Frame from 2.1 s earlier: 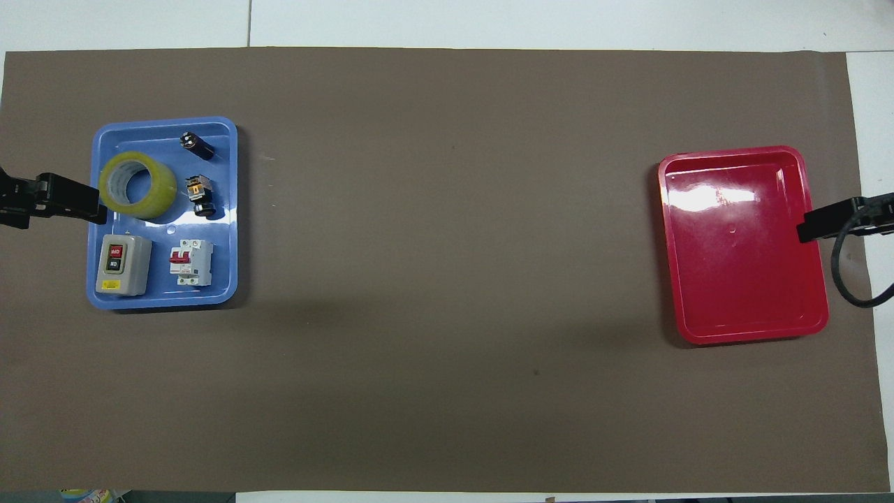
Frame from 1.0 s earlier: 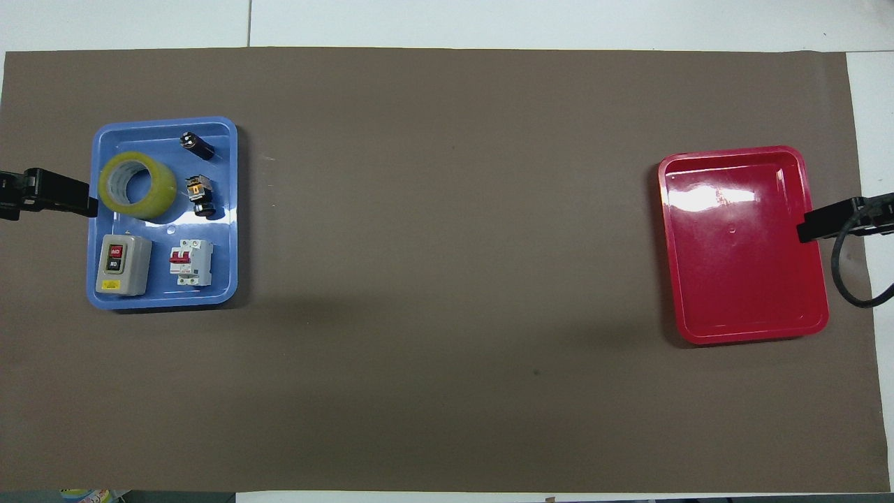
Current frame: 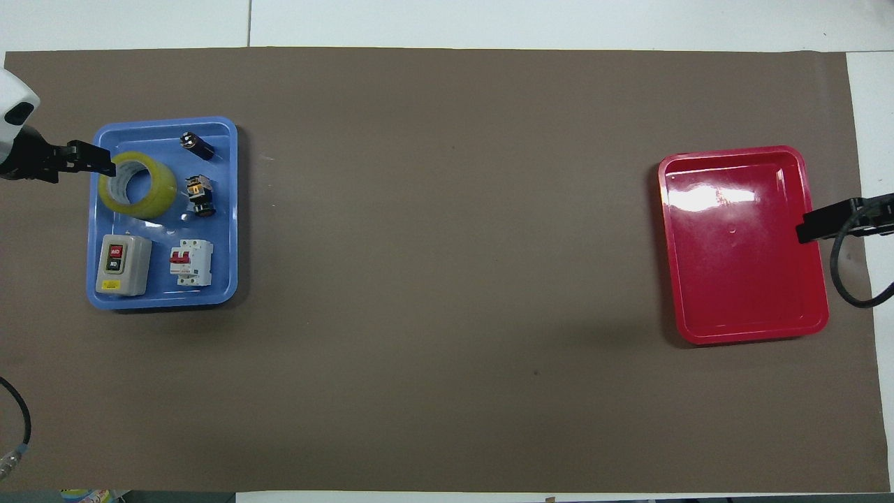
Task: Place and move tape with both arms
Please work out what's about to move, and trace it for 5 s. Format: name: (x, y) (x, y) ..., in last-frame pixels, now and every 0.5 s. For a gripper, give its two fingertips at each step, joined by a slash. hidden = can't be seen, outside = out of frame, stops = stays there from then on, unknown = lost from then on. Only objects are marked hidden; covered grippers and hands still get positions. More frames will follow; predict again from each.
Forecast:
yellow tape roll: (138, 184) (138, 184) (138, 184) (138, 185) (144, 191) (159, 185) (261, 200) (381, 216) (445, 226) (450, 233) (450, 233)
robot's left gripper: (103, 166)/(48, 173) (114, 179)/(67, 199) (129, 182)/(86, 207) (139, 189)/(104, 210) (127, 201)/(117, 207) (116, 192)/(105, 198) (239, 208)/(227, 211) (359, 219)/(347, 222) (426, 227)/(414, 230) (430, 231)/(411, 235) (383, 205)/(329, 216)
robot's right gripper: (882, 224)/(805, 232) (881, 225)/(804, 233) (879, 226)/(802, 234) (878, 226)/(801, 234) (877, 226)/(801, 234) (877, 226)/(801, 234) (877, 226)/(801, 234) (877, 226)/(801, 234) (878, 226)/(801, 235) (876, 233)/(800, 242) (807, 221)/(732, 231)

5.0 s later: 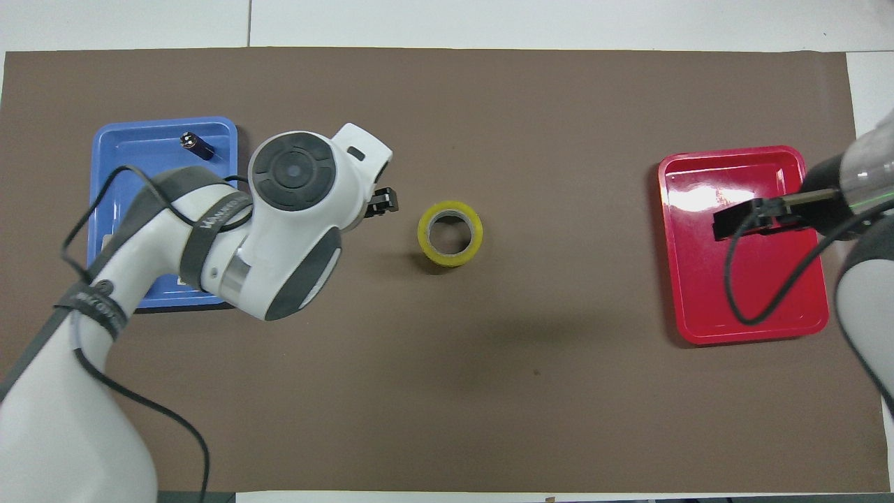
yellow tape roll: (450, 233) (450, 233) (450, 233) (450, 233) (520, 221) (637, 202) (731, 217) (739, 230) (740, 238) stops
robot's left gripper: (377, 204)/(322, 215) (252, 219)/(190, 226) (121, 210)/(50, 217) (56, 202)/outside (71, 219)/outside (72, 223)/outside (67, 224)/outside stops
robot's right gripper: (797, 221)/(723, 230) (584, 204)/(524, 206) (511, 218)/(459, 219) (500, 230)/(462, 232) (498, 229)/(487, 229) (659, 187)/(647, 189) (785, 208)/(773, 211) (775, 216)/(764, 220) (779, 223)/(760, 229) (834, 199)/(778, 216) outside/(862, 205)

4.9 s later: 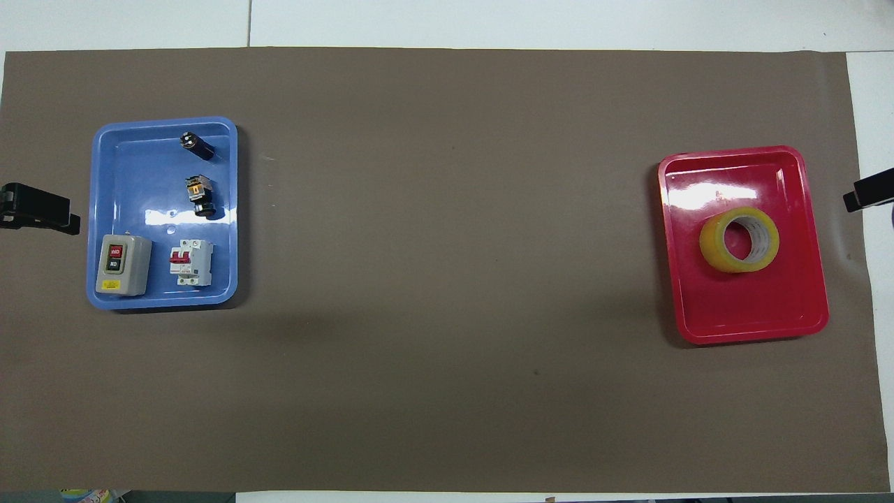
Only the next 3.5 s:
robot's right gripper: outside/(855, 200) outside/(840, 230) (891, 237)/(811, 246) (879, 234)/(798, 242) (883, 226)/(801, 235) (886, 214)/(804, 223) outside/(831, 209) outside/(835, 209)

